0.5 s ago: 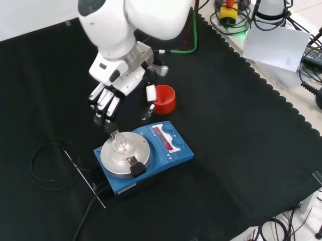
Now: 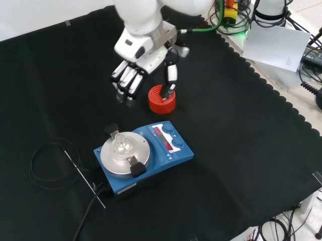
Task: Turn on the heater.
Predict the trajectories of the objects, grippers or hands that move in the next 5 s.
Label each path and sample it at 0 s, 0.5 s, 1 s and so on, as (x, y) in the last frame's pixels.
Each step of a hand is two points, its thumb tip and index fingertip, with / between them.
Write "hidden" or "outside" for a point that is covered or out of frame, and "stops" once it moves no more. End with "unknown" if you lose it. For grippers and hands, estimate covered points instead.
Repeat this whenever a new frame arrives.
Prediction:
white five-fingered robot hand: (164, 97)/(130, 104) (179, 91)/(152, 99) (195, 84)/(174, 94) (203, 93)/(187, 108) (203, 106)/(185, 125) (200, 110)/(182, 129) (196, 114)/(178, 134) (194, 116)/(176, 136) (194, 117)/(175, 137) (195, 119)/(177, 140) (194, 119)/(176, 140)

